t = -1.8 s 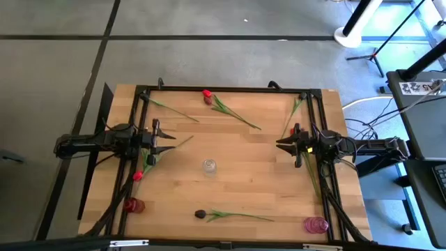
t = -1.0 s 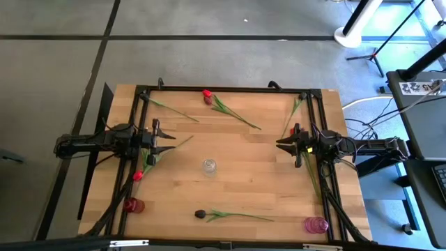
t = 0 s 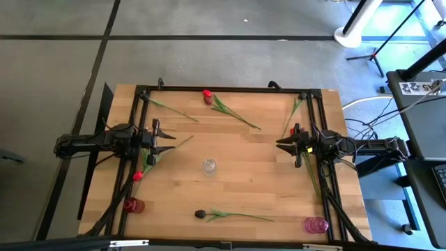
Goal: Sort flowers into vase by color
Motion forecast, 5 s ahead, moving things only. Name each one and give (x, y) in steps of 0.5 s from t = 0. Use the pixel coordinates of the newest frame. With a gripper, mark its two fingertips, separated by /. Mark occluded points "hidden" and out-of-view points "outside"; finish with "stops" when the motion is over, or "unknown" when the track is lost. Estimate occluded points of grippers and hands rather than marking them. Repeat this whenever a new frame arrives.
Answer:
black tulip: (163, 106) (163, 106) (163, 106) (163, 106) (163, 106) (163, 106) (162, 104) (170, 93) (178, 95) (182, 116) (197, 135)
robot's left gripper: (176, 140)/(175, 148) (175, 140)/(175, 147) (162, 124)/(158, 128) (178, 105)/(181, 106) (180, 95)/(185, 92) (157, 103)/(161, 98) (159, 106)/(162, 101) (171, 91)/(171, 91) (186, 83)/(186, 83) (182, 121)/(182, 121) (204, 135)/(204, 135)
robot's right gripper: (276, 146)/(276, 142) (276, 146)/(276, 142) (276, 146)/(276, 142) (276, 146)/(276, 142) (276, 147)/(276, 143) (276, 143)/(276, 139) (276, 142)/(277, 138) (276, 142)/(277, 138) (276, 142)/(277, 139) (278, 133)/(279, 130) (280, 132)/(280, 129)

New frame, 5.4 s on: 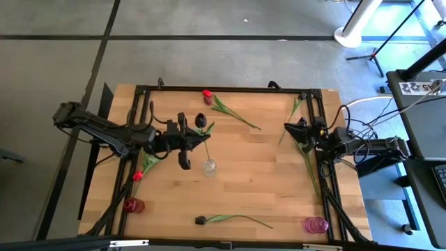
black tulip: (204, 135) (203, 141) (200, 149) stops
black tulip: (224, 219) (224, 219) (224, 219) (224, 219) (224, 219) (224, 219) (224, 219) (224, 219) (224, 219) (221, 213) (208, 186)
robot's left gripper: (210, 136)/(210, 136) (209, 143)/(209, 144) (208, 146)/(208, 154) (204, 140)/(205, 151) (202, 144)/(204, 154) (189, 140)/(191, 151) (164, 153)/(168, 163) (166, 178)/(167, 189) (168, 181)/(168, 191) (169, 181)/(170, 192) (173, 175)/(172, 184)
robot's right gripper: (284, 127)/(284, 125) (283, 127)/(283, 125) (264, 127)/(265, 124) (261, 129)/(262, 125) (261, 140)/(262, 129) (258, 143)/(259, 130) (241, 181)/(238, 166) (222, 219)/(220, 204) (217, 223)/(216, 211) (211, 218)/(211, 217) (196, 188)/(196, 188)

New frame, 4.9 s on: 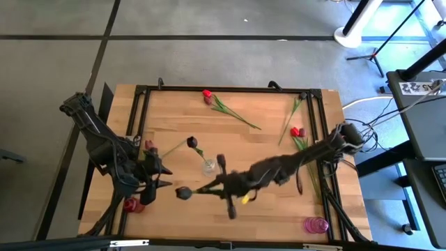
black tulip: (208, 192) (218, 159) (218, 150) (210, 149) (210, 157) (212, 167) (214, 167) (216, 167) (217, 166) (230, 162) (231, 159)
robot's left gripper: (172, 175)/(172, 184) (173, 177)/(173, 183) (173, 177)/(173, 182) (173, 177)/(173, 182) (173, 177)/(173, 183) (173, 177)/(173, 183) (172, 176)/(172, 181) (172, 176)/(171, 181) (168, 164)/(168, 169) (171, 147)/(172, 152) (168, 144)/(169, 148)
robot's right gripper: (197, 192)/(196, 192) (216, 156)/(216, 156) (212, 143)/(212, 143) (206, 146)/(206, 146) (206, 156)/(206, 156) (208, 165)/(208, 165) (208, 165)/(208, 165) (197, 170)/(197, 169) (208, 170)/(211, 159) (226, 162)/(231, 144) (245, 115)/(257, 107)

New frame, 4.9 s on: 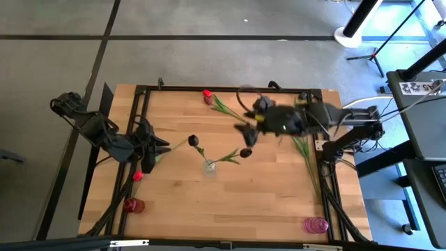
black tulip: (293, 113) (293, 113) (293, 113) (293, 113) (282, 111) (257, 98) (229, 106) (203, 125) (196, 142) (198, 142) (199, 140)
robot's left gripper: (169, 145)/(170, 149) (171, 148)/(172, 153) (168, 149)/(169, 154) (169, 117)/(172, 121) (165, 110)/(168, 114) (154, 123)/(154, 127) (154, 120)/(154, 124) (145, 144)/(142, 149) (137, 155)/(132, 159) stops
robot's right gripper: (235, 125)/(245, 115) (269, 108)/(283, 107) (288, 110)/(298, 114) (296, 103)/(301, 106) (289, 107)/(290, 108) (257, 89)/(257, 89) (228, 99)/(228, 99) (200, 127)/(200, 127) (191, 140)/(191, 140) (196, 144)/(196, 143) (196, 141)/(196, 141)

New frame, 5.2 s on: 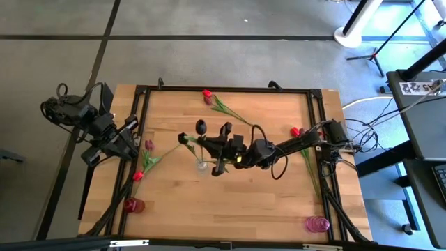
black tulip: (200, 139) (196, 129) (193, 127) (193, 134) (196, 137) (195, 141) (193, 143) (192, 148) (193, 154) (194, 159) (194, 161)
robot's left gripper: (137, 154)/(132, 159) (137, 154)/(132, 159) (137, 155)/(132, 160) (137, 155)/(132, 160) (137, 155)/(132, 160) (138, 154)/(133, 159) (138, 153)/(133, 158) (138, 153)/(133, 158) (139, 155)/(135, 160) (141, 155)/(136, 160) (152, 137)/(149, 141)
robot's right gripper: (198, 139)/(198, 139) (194, 133)/(194, 133) (189, 124)/(189, 124) (189, 133)/(189, 132) (193, 138)/(193, 138) (195, 138)/(195, 138) (191, 140)/(191, 139) (190, 147)/(189, 143) (205, 149)/(203, 135) (235, 117)/(242, 107) (239, 116)/(244, 111)

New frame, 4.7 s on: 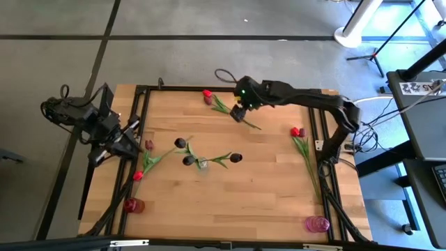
red tulip: (225, 107) (226, 107) (237, 110) (258, 132) (259, 143) (259, 143) (251, 118) (269, 125) (301, 181) (321, 212) (328, 221)
mauve tulip: (226, 112) (226, 112) (237, 114) (258, 136) (259, 147) stops
robot's left gripper: (143, 153)/(139, 158) (154, 124)/(153, 129) (155, 98)/(155, 101) (157, 105)/(158, 108) (154, 98)/(155, 102) (155, 99)/(155, 102) (153, 95)/(154, 98) (152, 93)/(153, 96) (155, 98)/(155, 102) (159, 117)/(157, 122) (165, 121)/(163, 127)
robot's right gripper: (234, 110)/(241, 102) (239, 118)/(243, 114) (250, 121)/(251, 121) (270, 151)/(271, 150) (249, 131)/(257, 127) (246, 126)/(250, 123) (240, 106)/(241, 106) (259, 123)/(259, 122) (300, 197)/(300, 197) (320, 222)/(320, 221) (331, 224)/(330, 224)

